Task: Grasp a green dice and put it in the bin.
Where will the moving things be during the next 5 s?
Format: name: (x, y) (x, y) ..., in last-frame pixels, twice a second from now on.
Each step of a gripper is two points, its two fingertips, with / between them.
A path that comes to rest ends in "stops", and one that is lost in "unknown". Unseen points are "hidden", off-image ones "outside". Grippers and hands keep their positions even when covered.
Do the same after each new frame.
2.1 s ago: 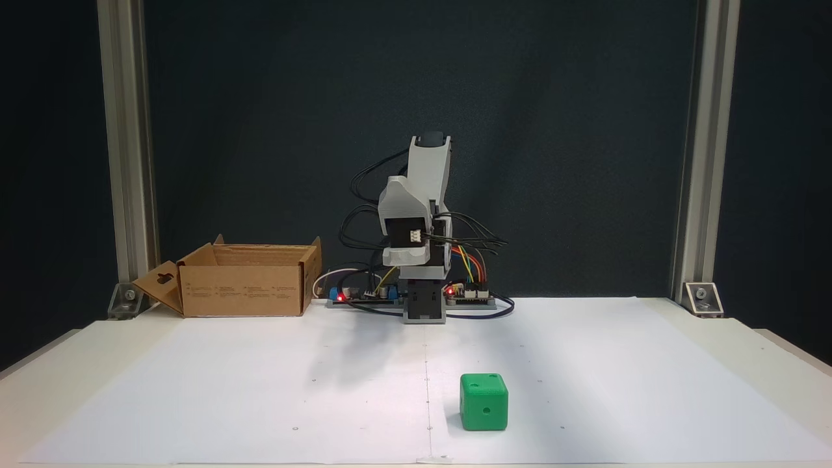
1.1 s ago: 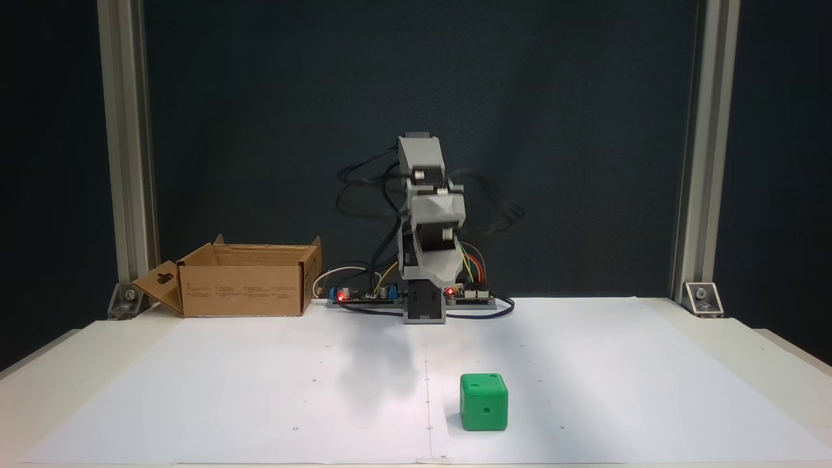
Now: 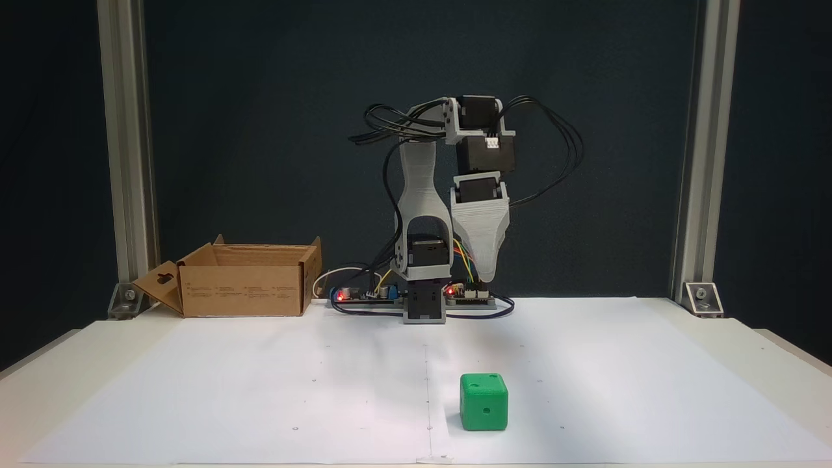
green dice: (484, 402) (484, 402) (484, 402) (484, 402) (484, 402) (484, 402) (484, 402) (484, 402) (484, 402) (484, 398) (485, 361)
gripper: (491, 282)/(492, 283) (492, 300)/(497, 301) (496, 346)/(501, 337) (507, 359)/(500, 347) (500, 359)/(493, 349) (508, 356)/(501, 351) (484, 379)/(483, 369) (483, 407)/(481, 389) (484, 430)/(482, 408) (484, 435)/(483, 422) (485, 410)/(484, 400)

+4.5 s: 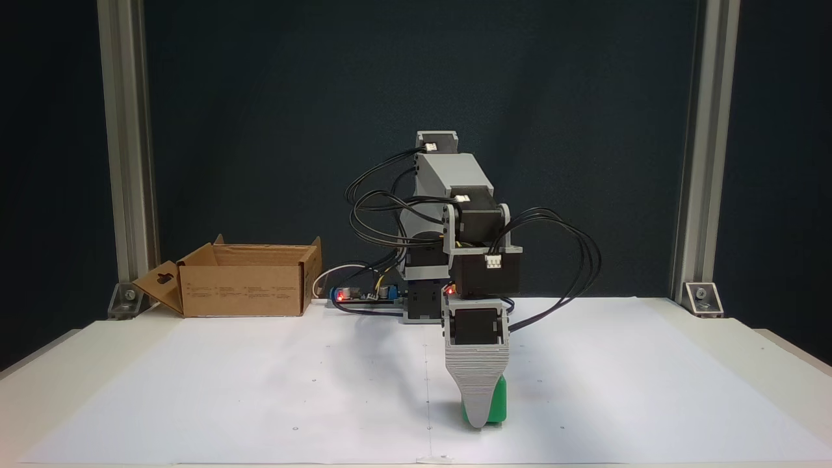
green dice: (484, 398) (485, 361) (480, 218) (362, 190) (265, 176) (252, 194) (254, 229) hidden hidden hidden hidden
gripper: (484, 435)/(483, 422) (485, 410)/(484, 400) (484, 234)/(484, 246) (353, 192)/(367, 209) (219, 172)/(241, 187) (232, 196)/(252, 205) (234, 235)/(253, 241) (226, 247)/(264, 255) (222, 166)/(252, 190) (208, 130)/(247, 167) (352, 166)/(376, 207)

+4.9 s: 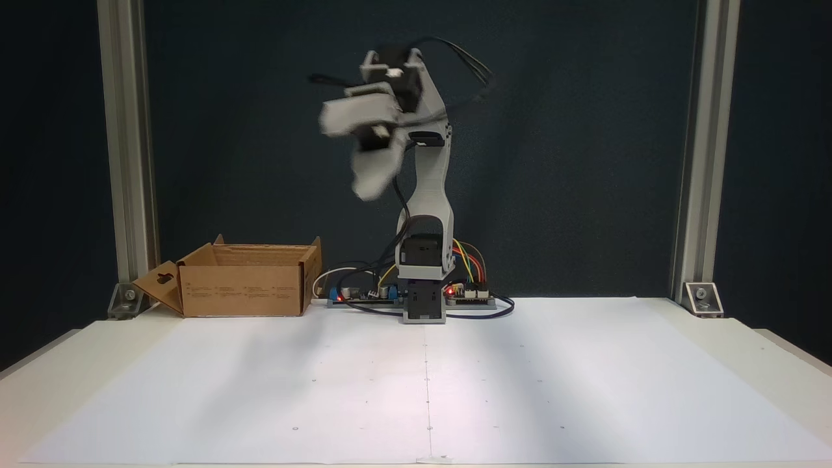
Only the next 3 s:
gripper: (337, 144)/(364, 188) (371, 151)/(390, 203) (368, 157)/(385, 213) (377, 159)/(391, 217) (379, 164)/(392, 224) (389, 212)/(402, 268) (392, 212)/(404, 268)

